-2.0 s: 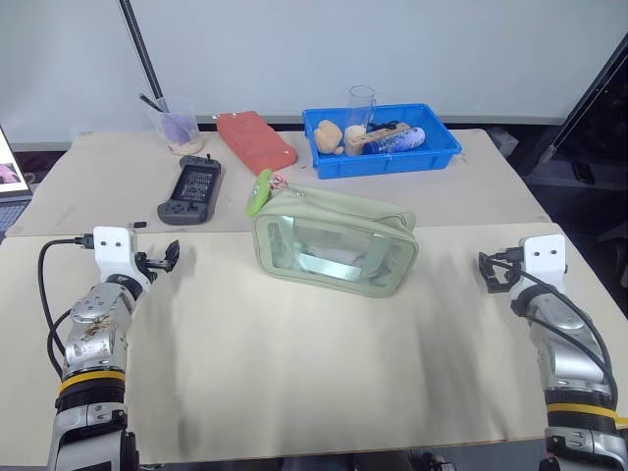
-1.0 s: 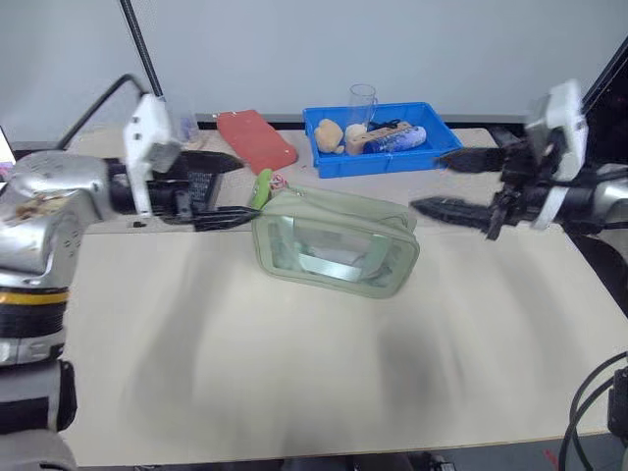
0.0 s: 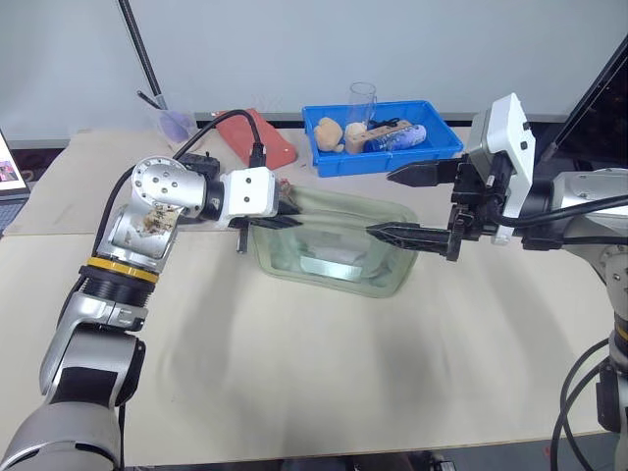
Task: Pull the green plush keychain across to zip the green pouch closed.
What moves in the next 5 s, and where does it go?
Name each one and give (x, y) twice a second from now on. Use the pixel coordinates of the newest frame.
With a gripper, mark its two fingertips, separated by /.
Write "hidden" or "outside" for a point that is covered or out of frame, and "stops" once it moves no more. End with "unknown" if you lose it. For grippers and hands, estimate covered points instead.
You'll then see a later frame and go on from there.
green zippered pouch: (334, 241) (324, 242) (315, 242) (306, 242) stops
green plush keychain: hidden hidden hidden hidden hidden (220, 210) (221, 212) (221, 215) (215, 202) (231, 187) (269, 200)
left gripper: (301, 210)/(303, 224) (297, 211)/(298, 237) (295, 206)/(296, 250) (293, 202)/(293, 263) (200, 178)/(217, 229) (147, 175)/(175, 212) (185, 197)/(210, 215) (210, 212)/(222, 223) (210, 198)/(214, 204) (224, 175)/(228, 182) (262, 176)/(272, 193)
right gripper: (387, 177)/(366, 230) (386, 179)/(367, 231) (385, 182)/(368, 233) (384, 185)/(369, 235) (379, 206)/(368, 244) (377, 224)/(369, 245) (375, 234)/(368, 246) (375, 235)/(368, 246) (375, 234)/(368, 244) (375, 230)/(368, 240) (374, 229)/(367, 239)

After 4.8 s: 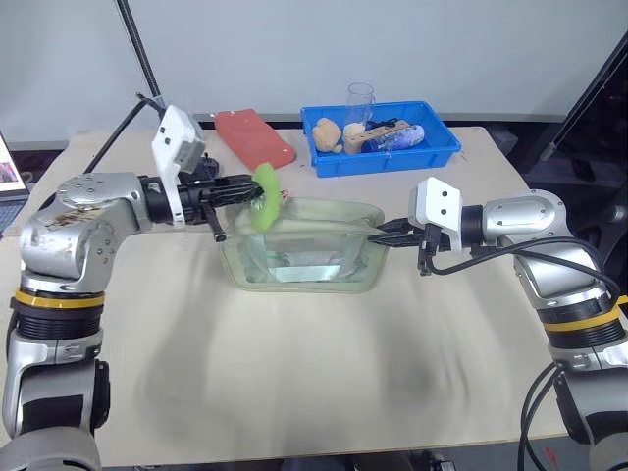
green plush keychain: (266, 197) (273, 203) (274, 204) (271, 207) (269, 206) (270, 205) (273, 205) (280, 197) (351, 173) (413, 195) hidden
left gripper: (260, 184)/(264, 190) (265, 166)/(284, 198) (218, 201)/(239, 238) (227, 227)/(239, 246) (235, 233)/(242, 241) (238, 233)/(244, 238) (241, 233)/(247, 236) (242, 233)/(248, 236) (242, 231)/(248, 235) (244, 229)/(250, 233) (247, 229)/(253, 233)
right gripper: (374, 229)/(367, 238) (373, 229)/(366, 239) (373, 229)/(366, 239) (371, 231)/(364, 241) (371, 209)/(366, 241) (329, 190)/(322, 237) (259, 178)/(245, 233) (269, 186)/(263, 209) (346, 162)/(341, 170) (415, 183)/(412, 189) (407, 238)/(403, 244)

